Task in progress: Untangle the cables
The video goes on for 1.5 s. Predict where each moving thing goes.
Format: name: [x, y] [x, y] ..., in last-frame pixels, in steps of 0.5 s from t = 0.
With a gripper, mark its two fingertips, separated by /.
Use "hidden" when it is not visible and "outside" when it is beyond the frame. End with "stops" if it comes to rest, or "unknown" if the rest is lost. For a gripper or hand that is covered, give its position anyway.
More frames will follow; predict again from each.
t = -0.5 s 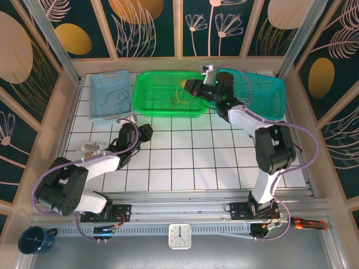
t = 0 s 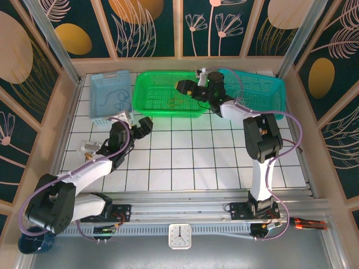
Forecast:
robot's left gripper: [133, 125]/[148, 119] [116, 116]/[133, 109] [93, 126]/[113, 120] [90, 128]/[110, 122]
robot's right gripper: [176, 85]/[185, 89] [191, 87]/[206, 88] [235, 113]/[254, 117] [245, 127]/[264, 132]

